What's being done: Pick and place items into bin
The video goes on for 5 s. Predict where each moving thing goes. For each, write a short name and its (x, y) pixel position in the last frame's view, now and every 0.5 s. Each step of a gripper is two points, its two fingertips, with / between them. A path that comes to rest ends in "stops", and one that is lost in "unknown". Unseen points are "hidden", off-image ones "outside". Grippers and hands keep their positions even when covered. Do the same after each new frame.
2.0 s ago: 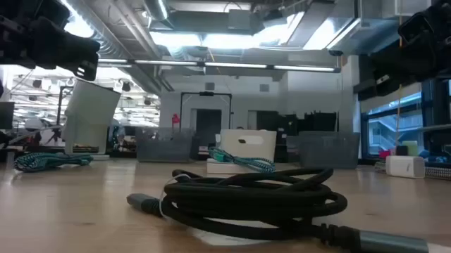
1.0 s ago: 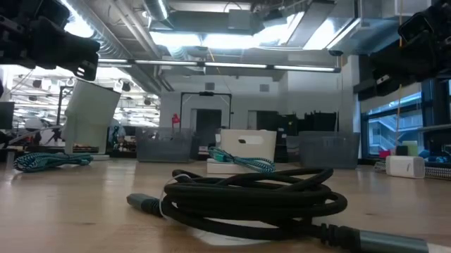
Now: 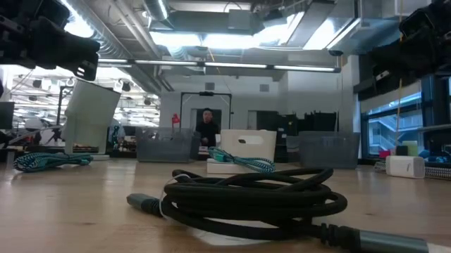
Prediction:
white USB charger: (405, 167) (405, 167) (405, 167) (405, 167) (405, 167) (405, 167) (403, 166) (386, 153) (342, 98) (310, 96) (316, 145)
robot's right gripper: (372, 52)/(370, 54) (349, 31)/(349, 31) (314, 40)/(314, 40) (352, 68)/(354, 68) (391, 125)/(403, 125) (392, 146)/(414, 147) (395, 166)/(416, 168) (393, 172)/(406, 173) (329, 84)/(340, 90) (305, 102)/(313, 104) (313, 149)/(319, 149)

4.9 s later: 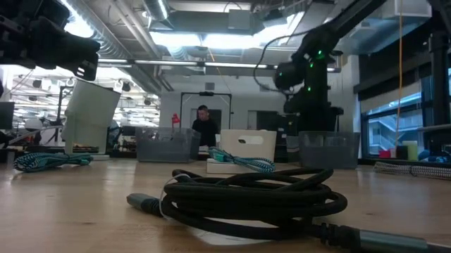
white USB charger: (316, 144) (319, 151) (321, 155) stops
robot's left gripper: (99, 49)/(98, 49) (99, 49)/(98, 49) (102, 51)/(101, 51) (106, 53)/(105, 53) (120, 63)/(120, 63) (134, 54)/(134, 54) (179, 54)/(179, 54) (153, 77)/(153, 77) (117, 90)/(126, 91) (115, 116)/(121, 118) (109, 126)/(117, 129)
robot's right gripper: (312, 145)/(318, 145) (312, 150)/(320, 150) (311, 150)/(321, 150) (309, 127)/(320, 129) (317, 57)/(318, 58) (314, 69)/(314, 69) (347, 96)/(347, 96) (370, 108)/(370, 108) (370, 98)/(370, 99) stops

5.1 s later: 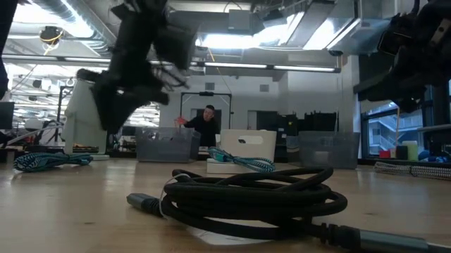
teal braided cable: (51, 162) (51, 162) (51, 162) (51, 162) (51, 162) (65, 154) (126, 114) (171, 83) (170, 117) (169, 144) (168, 152)
robot's left gripper: (101, 129)/(109, 133) (78, 140)/(88, 142) (84, 144)/(96, 146) (82, 144)/(101, 147) (73, 161)/(90, 166) (96, 160)/(98, 161) (158, 110)/(160, 109) (180, 76)/(182, 76) (184, 116)/(185, 116) (182, 130)/(185, 129) (178, 131)/(186, 129)
robot's right gripper: (369, 97)/(369, 97) (367, 92)/(367, 92) (367, 92)/(367, 92) (367, 92)/(367, 92) (367, 92)/(367, 93) (367, 92)/(367, 92) (367, 92)/(367, 92) (354, 93)/(354, 93) (340, 94)/(340, 94) stops

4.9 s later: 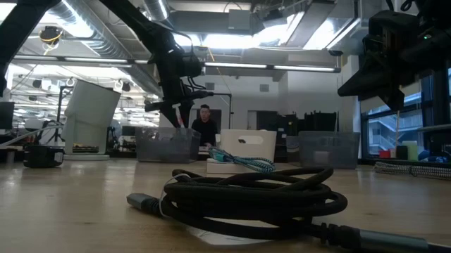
black-and-white braided cable: (419, 171) (419, 171) (419, 171) (419, 171) (419, 171) (419, 171) (419, 171) (419, 171) (419, 171) (416, 159) (340, 74)
robot's left gripper: (179, 131)/(186, 129) (186, 97)/(194, 95) (202, 70)/(202, 70) (196, 98)/(196, 98) (182, 61)/(182, 61) (163, 27)/(163, 27) (157, 41)/(157, 41) (160, 44)/(159, 44) (160, 44)/(160, 44) (166, 44)/(166, 43) (171, 36)/(172, 33)
robot's right gripper: (338, 93)/(338, 93) (338, 92)/(338, 94) (338, 92)/(338, 94) (337, 91)/(338, 93) (332, 80)/(332, 81) (326, 65)/(326, 65) (366, 80)/(366, 80) (444, 138)/(450, 137) outside outside (351, 87)/(352, 89)

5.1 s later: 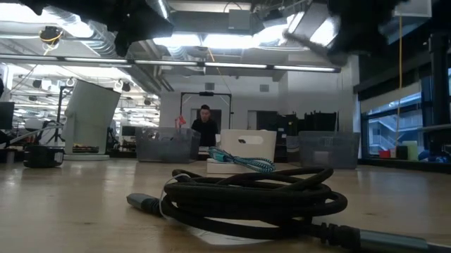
black-and-white braided cable: (316, 48) (258, 7) (204, 8) (191, 14) (188, 15) (189, 16) (191, 17) (185, 29) (174, 64) (171, 102) (166, 134)
robot's left gripper: (173, 36)/(174, 31) (177, 28)/(180, 19) (181, 11)/outside (183, 3)/outside (183, 0)/outside (183, 3)/outside outside (184, 6)/(184, 4) (176, 57)/(177, 56) (183, 93)/(184, 93) (175, 127)/(176, 127)
robot's right gripper: (327, 57)/(329, 60) (256, 15)/(257, 18) (204, 21)/(205, 24) (187, 25)/(188, 28) (188, 26)/(189, 29) (188, 25)/(189, 28) (189, 26)/(190, 31) (220, 42)/(222, 52) (253, 90)/(258, 98) (246, 95)/(255, 104) (246, 96)/(257, 105)

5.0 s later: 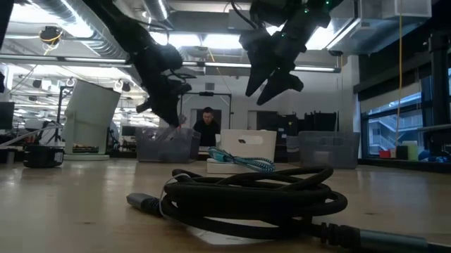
black-and-white braided cable: (166, 134) (161, 141) stops
teal braided cable: (242, 161) (242, 161) (242, 161) (242, 161) (242, 161) (242, 161) (242, 161) (242, 161) (242, 161) (242, 161) (241, 132)
robot's left gripper: (175, 127)/(176, 127) (172, 128)/(177, 127) (171, 115)/(177, 113) (199, 73)/(204, 71) (223, 61)/(226, 60) (208, 94)/(208, 94) (189, 61)/(189, 61) (155, 52)/(155, 52) (146, 59)/(146, 58) stops
robot's right gripper: (246, 96)/(257, 105) (246, 97)/(257, 105) (275, 84)/(286, 88) (341, 95)/(354, 103) (362, 88)/(371, 99) (307, 85)/(314, 99) (278, 83)/(285, 95) (270, 103)/(276, 107) (253, 137)/(270, 143) (247, 179)/(275, 180) (263, 144)/(266, 144)

